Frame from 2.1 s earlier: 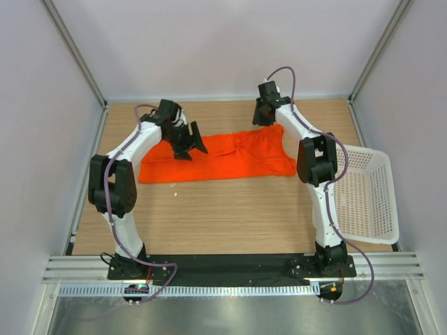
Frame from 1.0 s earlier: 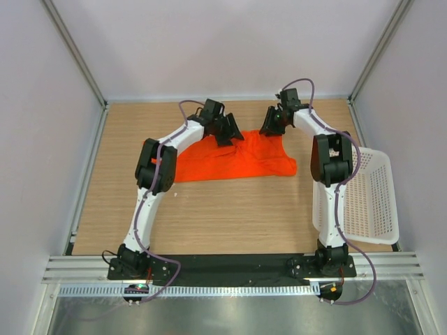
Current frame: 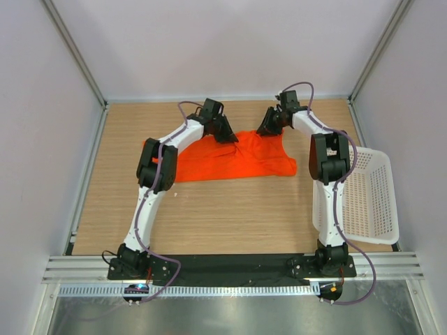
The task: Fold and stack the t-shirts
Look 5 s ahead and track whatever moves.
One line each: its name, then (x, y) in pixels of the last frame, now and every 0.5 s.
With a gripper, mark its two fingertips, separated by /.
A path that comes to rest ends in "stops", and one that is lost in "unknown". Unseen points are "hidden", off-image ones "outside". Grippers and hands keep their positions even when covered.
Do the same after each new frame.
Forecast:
orange t-shirt: (222, 157) (222, 157) (222, 157) (221, 156) (219, 156) (219, 156) (218, 151) (223, 147) (229, 155) (233, 169) (232, 174)
robot's left gripper: (237, 141)/(237, 141) (233, 142)/(233, 142) (233, 142)/(233, 142) (222, 143)/(232, 137) (191, 132)/(205, 126) (163, 174)/(182, 167) (166, 155)/(187, 152) (175, 159)/(195, 160) (177, 177)/(196, 177) (222, 215)/(243, 211) (206, 178)/(228, 171)
robot's right gripper: (257, 133)/(260, 134) (261, 132)/(261, 132) (265, 131)/(265, 131) (273, 113)/(282, 117) (267, 130)/(284, 138) (249, 142)/(263, 154) (254, 134)/(269, 141) (256, 113)/(274, 116) (269, 124)/(290, 128) (259, 130)/(279, 133) (248, 133)/(264, 134)

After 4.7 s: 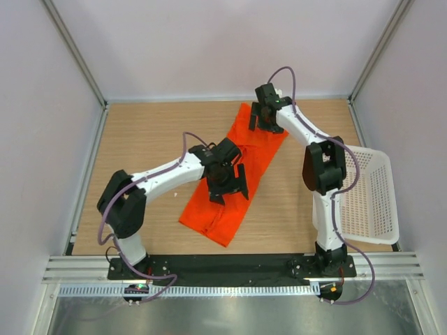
orange t-shirt: (235, 174) (231, 173) (228, 170) (226, 169) (226, 169) (226, 169) (226, 169) (226, 169) (226, 172) (226, 175) (228, 160)
robot's left gripper: (226, 204)/(247, 198) (190, 177)/(211, 169) (182, 203)/(202, 194) (181, 213)/(198, 205) (179, 230)/(194, 223) (179, 228)/(192, 223) (182, 228)/(193, 224) (184, 227)/(191, 224) (187, 227)/(187, 227) (192, 237)/(192, 237) (201, 196)/(201, 196)
robot's right gripper: (254, 130)/(273, 132) (241, 131)/(256, 131) (223, 117)/(239, 119) (236, 174)/(251, 177) (242, 228)/(254, 233) (239, 229)/(249, 234) (237, 230)/(246, 234) (234, 231)/(243, 234) (240, 235)/(240, 235) (249, 241)/(249, 241) (255, 198)/(255, 198)

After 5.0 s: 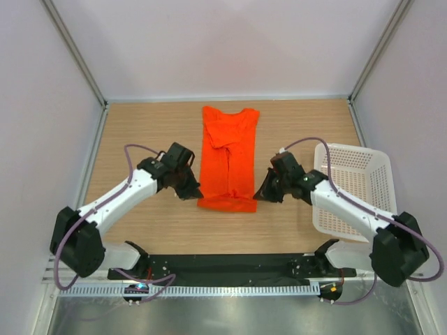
orange t-shirt: (228, 160) (228, 153) (228, 150) (228, 149) (229, 149) (229, 149) (229, 149) (229, 149) (229, 148) stops
robot's left gripper: (201, 196)/(201, 196) (202, 161)/(202, 161) (207, 152)/(207, 152) (207, 149)/(207, 149) (187, 143)/(200, 137) (203, 175)/(214, 170) (205, 172)/(216, 167) (219, 155)/(224, 153) (215, 149)/(218, 147) (205, 148)/(215, 144) (221, 180)/(224, 178)
robot's right gripper: (255, 198)/(255, 198) (249, 162)/(249, 162) (247, 152)/(247, 152) (249, 149)/(249, 149) (255, 139)/(263, 141) (228, 161)/(236, 160) (227, 144)/(236, 143) (240, 142)/(242, 142) (249, 148)/(249, 148) (257, 145)/(262, 146) (238, 178)/(238, 178)

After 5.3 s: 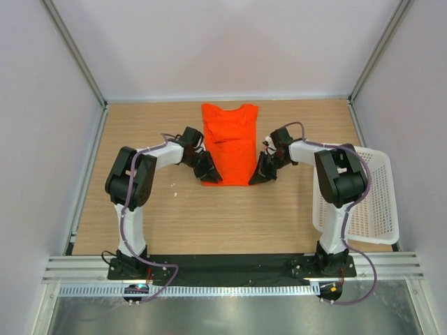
orange t-shirt: (230, 146) (223, 156) (222, 158) (222, 158) (223, 165) (224, 181) (226, 195) (227, 190) (226, 177) (222, 170) (219, 163)
robot's left gripper: (218, 182)/(221, 180) (204, 189)/(217, 183) (181, 197)/(198, 188) (186, 208)/(200, 198) (191, 201)/(200, 193) (197, 200)/(197, 200) (202, 240)/(202, 240) (200, 216)/(200, 216) (201, 173)/(202, 173) (195, 158)/(195, 158) (191, 148)/(192, 148)
robot's right gripper: (251, 184)/(251, 184) (250, 184)/(258, 187) (244, 198)/(251, 201) (244, 195)/(251, 199) (242, 193)/(249, 197) (247, 198)/(247, 198) (261, 234)/(261, 234) (261, 212)/(261, 212) (254, 168)/(254, 168) (240, 143)/(240, 143) (237, 142)/(238, 143)

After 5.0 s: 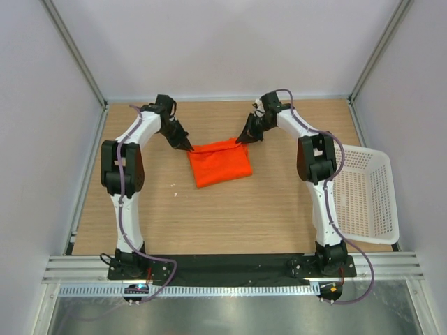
orange t-shirt: (219, 163) (218, 161) (217, 158) (216, 152) (214, 145) (214, 146) (215, 149) (217, 152) stops
robot's left gripper: (192, 150)/(192, 150) (183, 150)/(187, 146) (204, 153)/(206, 151) (199, 141)/(201, 139) (201, 128)/(204, 122) (207, 128)/(209, 124) (209, 148)/(211, 145) (213, 145)/(216, 141) (209, 175)/(212, 173) (207, 138)/(210, 134) (200, 138)/(203, 133)
robot's right gripper: (238, 143)/(238, 143) (242, 132)/(249, 137) (219, 149)/(219, 149) (226, 138)/(226, 138) (229, 129)/(230, 129) (228, 122)/(228, 123) (221, 163)/(221, 163) (225, 161)/(225, 161) (234, 176)/(234, 176) (227, 141)/(227, 141) (226, 143)/(227, 144)

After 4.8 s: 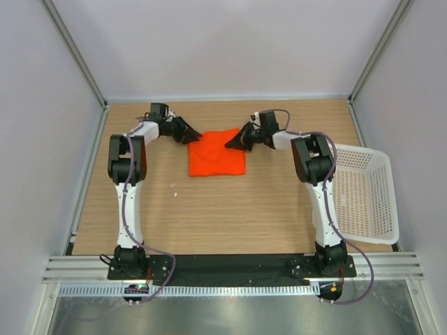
orange t-shirt: (217, 153) (217, 153) (217, 153) (216, 153) (219, 150) (269, 135) (310, 122) (322, 118) stops
robot's left gripper: (200, 139)/(202, 136) (191, 128)/(199, 116) (183, 138)/(193, 126) (180, 151)/(190, 139) (178, 160)/(189, 148) (171, 191)/(183, 180) (171, 189)/(185, 180) (174, 188)/(186, 179) (173, 188)/(186, 179) (171, 189)/(183, 178) (170, 212)/(181, 200)
robot's right gripper: (226, 147)/(226, 147) (238, 125)/(249, 130) (239, 136)/(253, 141) (231, 140)/(244, 142) (235, 138)/(235, 138) (298, 123)/(298, 123) (327, 106)/(327, 106) (339, 102)/(339, 102) (339, 104)/(357, 102) (280, 81)/(304, 81) (265, 180)/(285, 185)

